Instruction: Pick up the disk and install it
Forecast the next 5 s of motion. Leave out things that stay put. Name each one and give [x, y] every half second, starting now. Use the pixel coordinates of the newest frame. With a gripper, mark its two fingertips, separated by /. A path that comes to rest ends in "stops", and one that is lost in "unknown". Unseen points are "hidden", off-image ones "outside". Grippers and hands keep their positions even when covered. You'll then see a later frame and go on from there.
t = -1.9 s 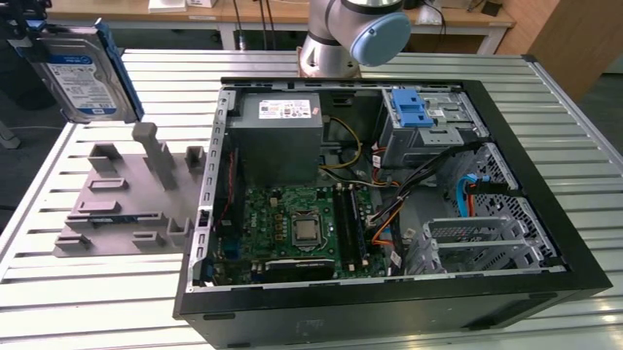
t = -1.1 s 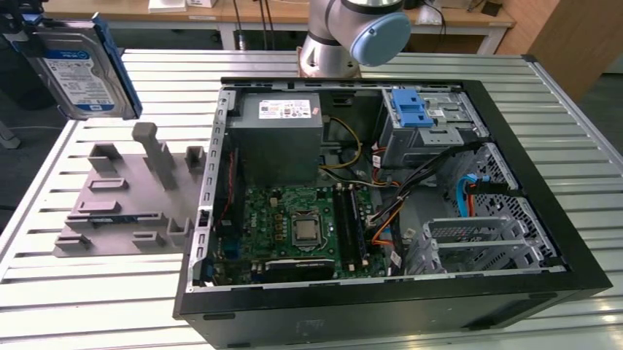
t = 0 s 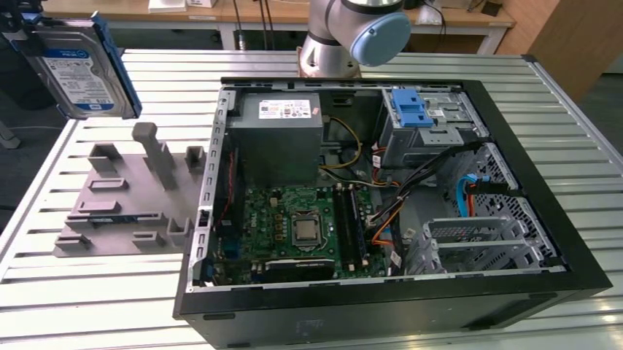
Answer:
hard disk in blue caddy: [83, 70] [83, 70] [81, 68] [79, 64] [76, 59] [74, 54] [72, 48] [69, 43] [65, 37] [62, 32] [58, 27]
black robot gripper: [36, 53]/[42, 45] [36, 53]/[42, 45] [34, 51]/[40, 43] [31, 47]/[36, 39] [27, 42]/[33, 33] [23, 36]/[29, 27] [19, 29]/[25, 20] [17, 25]/[22, 17] outside outside outside

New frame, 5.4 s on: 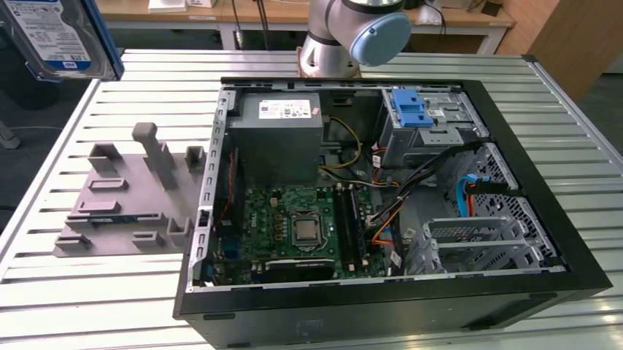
hard disk in blue caddy: [56, 22] [52, 17] [49, 12] [47, 10] [48, 13] [49, 16] [50, 19] [53, 21] [61, 21] [68, 21] [79, 21]

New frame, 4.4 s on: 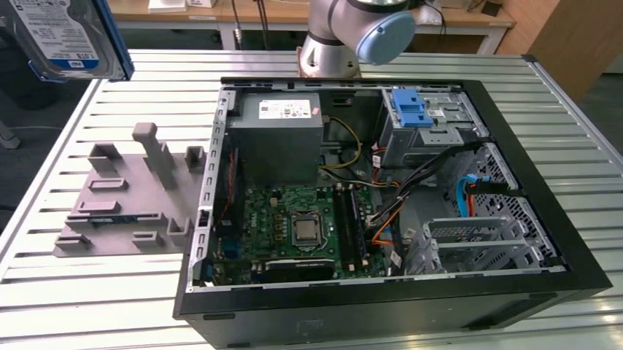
hard disk in blue caddy: [66, 21] [77, 21] [86, 21] [94, 21] [107, 22] [119, 22] [132, 22] [146, 22] [160, 23] [173, 23] [181, 22]

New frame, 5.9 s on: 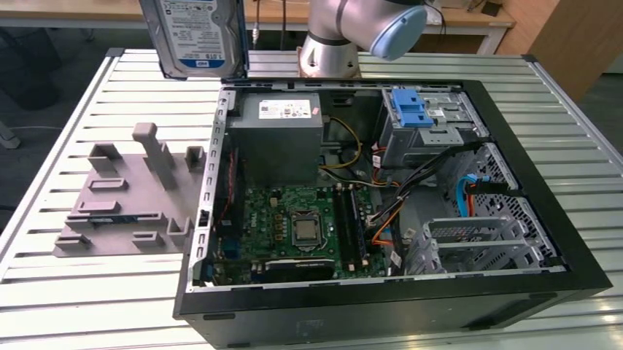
hard disk in blue caddy: [197, 20] [198, 26] [200, 32] [201, 39] [202, 45] [220, 45] [237, 46] [254, 46] [271, 47] [290, 48] [297, 48]
black robot gripper: outside outside outside [155, 10]/[159, 2] [156, 16]/[160, 7] [176, 16]/[180, 7] [198, 17]/[201, 9] [216, 18]/[218, 9] [236, 19]/[238, 10] [258, 19]/[259, 11] [265, 21]/[266, 12]

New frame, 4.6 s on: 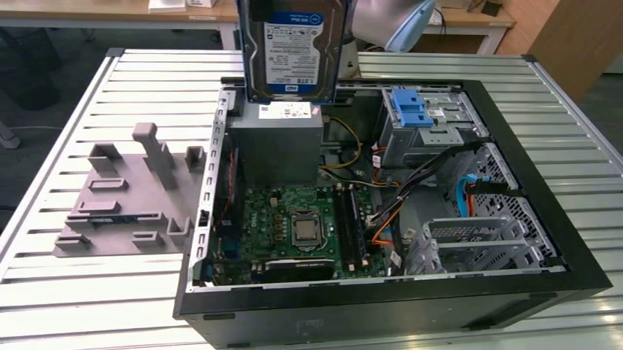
hard disk in blue caddy: [294, 48] [297, 48] [301, 54] [304, 64] [322, 66] [335, 66] [340, 69] [344, 73] [347, 75] [353, 76] [355, 77]
black robot gripper: [262, 19]/[263, 11] [266, 21]/[267, 12] [269, 27]/[270, 18] [271, 37]/[272, 27] [292, 39]/[292, 30] [308, 41]/[308, 31] [313, 45]/[313, 35] [316, 50]/[316, 40] [319, 53]/[319, 42] [326, 55]/[325, 44] [328, 55]/[328, 45]

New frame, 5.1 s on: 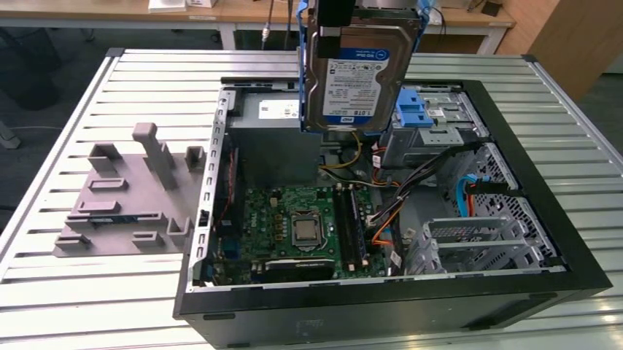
hard disk in blue caddy: [355, 77] [355, 77] [356, 78] [356, 79] [358, 85] [359, 92] [363, 96] [367, 100] [372, 103] [375, 110] [378, 119]
black robot gripper: [329, 55]/[328, 45] [329, 55]/[328, 45] [329, 57]/[328, 46] [329, 58]/[328, 48] [330, 65]/[329, 54] [331, 72]/[330, 60] [335, 76]/[334, 65] [340, 80]/[338, 69] [345, 85]/[343, 73] [348, 93]/[346, 81] [350, 102]/[349, 89]

